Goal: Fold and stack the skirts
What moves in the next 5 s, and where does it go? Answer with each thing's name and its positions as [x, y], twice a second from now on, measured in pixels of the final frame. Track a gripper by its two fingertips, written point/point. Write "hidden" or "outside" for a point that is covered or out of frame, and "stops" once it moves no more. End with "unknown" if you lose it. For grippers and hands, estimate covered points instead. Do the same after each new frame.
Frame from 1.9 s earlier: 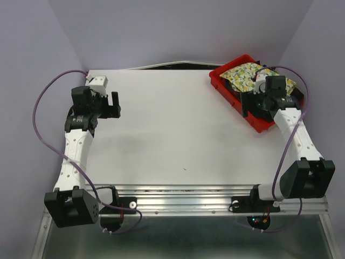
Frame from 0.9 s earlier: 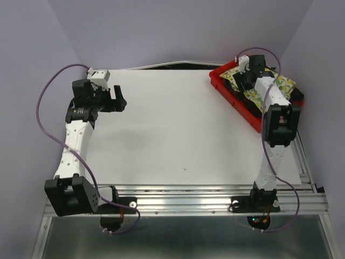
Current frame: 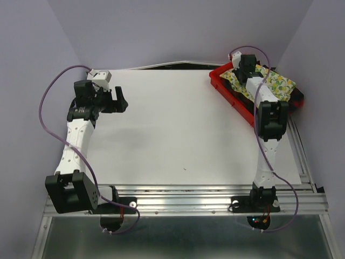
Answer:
lemon print skirt: [259, 85] [259, 85] [260, 84] [253, 74] [241, 56] [189, 116] [166, 135] [166, 134] [165, 133] [164, 131] [161, 128]
robot's left gripper: [111, 103]/[128, 104] [111, 103]/[128, 104] [111, 103]/[128, 104] [112, 103]/[128, 104] [110, 101]/[126, 102] [109, 97]/[124, 101] [116, 126]/[126, 132] [134, 126]/[142, 138] [155, 128]/[163, 142] [153, 130]/[153, 130] [148, 120]/[148, 120]
robot's right gripper: [247, 79]/[247, 79] [235, 85]/[248, 76] [235, 87]/[245, 81] [244, 73]/[244, 73] [250, 35]/[250, 35] [170, 115]/[170, 115] [162, 131]/[162, 131] [157, 126]/[157, 126] [157, 127]/[157, 127] [160, 126]/[163, 125] [182, 137]/[187, 129]

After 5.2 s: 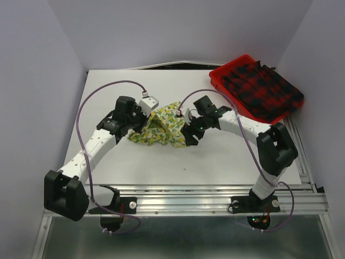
lemon print skirt: [161, 127] [160, 126] [158, 125] [157, 124] [153, 112] [147, 89] [151, 67] [153, 110] [160, 129] stops
robot's left gripper: [146, 123]/[146, 123] [145, 122]/[145, 122] [143, 118]/[143, 118] [140, 111]/[140, 111] [131, 106]/[131, 106] [117, 52]/[117, 52] [106, 43]/[106, 43] [132, 139]/[132, 139] [131, 142]/[134, 154] [132, 125]/[134, 126] [141, 117]/[143, 117]
robot's right gripper: [185, 145]/[190, 135] [179, 149]/[181, 139] [176, 148]/[176, 138] [175, 145]/[175, 145] [189, 107]/[189, 107] [182, 50]/[182, 50] [185, 27]/[185, 27] [195, 137]/[195, 137] [207, 144]/[208, 126] [189, 136]/[193, 128] [189, 136]/[192, 130]

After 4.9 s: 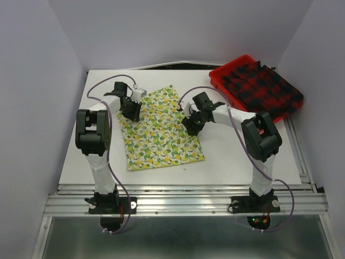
lemon print skirt: [159, 131] [163, 126] [163, 126] [163, 126] [163, 126] [165, 127] [164, 127] [159, 132] [157, 136] [156, 133] [155, 131]
robot's left gripper: [138, 120]/[140, 121] [144, 108]/[149, 111] [125, 138]/[127, 145] [125, 148]/[126, 156] [129, 152]/[128, 159] [130, 156]/[130, 156] [127, 145]/[127, 145] [121, 140]/[121, 140] [122, 130]/[122, 130] [120, 127]/[120, 127] [121, 122]/[121, 122]
robot's right gripper: [189, 136]/[192, 130] [195, 137]/[200, 129] [196, 170]/[198, 161] [194, 166]/[195, 158] [194, 162]/[194, 162] [194, 165]/[194, 165] [192, 164]/[192, 164] [192, 159]/[192, 159] [187, 127]/[187, 127] [181, 112]/[181, 112] [183, 113]/[183, 112]

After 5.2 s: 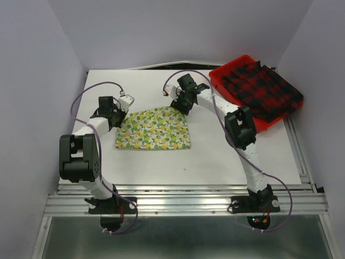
lemon print skirt: [154, 130] [154, 130] [154, 130] [151, 126] [148, 123] [149, 124] [147, 126] [144, 129] stops
robot's left gripper: [121, 120]/[121, 120] [112, 111]/[120, 114] [120, 135]/[125, 136] [125, 111]/[127, 112] [135, 92]/[141, 94] [134, 115]/[140, 116] [135, 110]/[141, 112] [147, 112]/[152, 114] [154, 104]/[158, 104] [154, 109]/[158, 109] [156, 112]/[159, 112]
robot's right gripper: [182, 114]/[186, 105] [179, 100]/[185, 90] [174, 111]/[178, 105] [181, 124]/[181, 124] [172, 148]/[176, 144] [175, 127]/[178, 126] [173, 140]/[173, 140] [167, 153]/[167, 153] [170, 105]/[170, 105] [165, 110]/[165, 110] [162, 117]/[162, 117]

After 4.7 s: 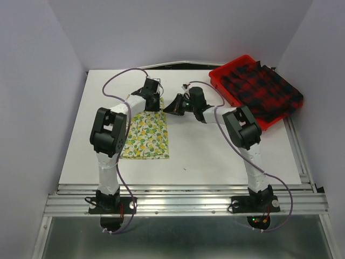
robot's left gripper: [155, 110]/[158, 110] [157, 112]/[160, 112] [158, 112]/[158, 112] [162, 112]/[162, 112] [164, 113]/[164, 113] [164, 113]/[164, 113] [164, 114]/[164, 114] [165, 114]/[165, 114] [167, 114]/[167, 114] stops
robot's right gripper: [163, 111]/[163, 111] [162, 116]/[162, 116] [162, 116]/[162, 116] [162, 116]/[162, 116] [163, 116]/[164, 116] [167, 115]/[167, 115] [167, 117]/[167, 117] stops

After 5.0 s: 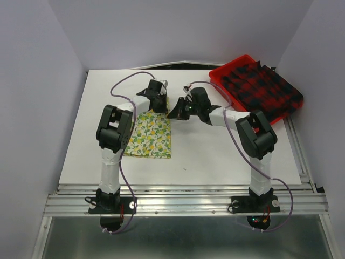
robot's left gripper: [168, 112]/[168, 112] [166, 112]/[169, 112] [140, 95]/[147, 95] [142, 109]/[144, 108] [138, 116]/[140, 115] [132, 123]/[132, 122] [131, 123]/[131, 123] [119, 118]/[126, 116] [122, 81]/[129, 83] [132, 88]/[138, 87] [138, 99]/[144, 97]
robot's right gripper: [166, 117]/[167, 118] [165, 132]/[166, 132] [165, 130]/[166, 131] [165, 131]/[166, 132] [167, 131]/[168, 131] [167, 131]/[168, 132] [169, 132]/[170, 132] [170, 132]/[174, 133] [173, 98]/[183, 100] [172, 100]/[180, 102] [170, 99]/[175, 101]

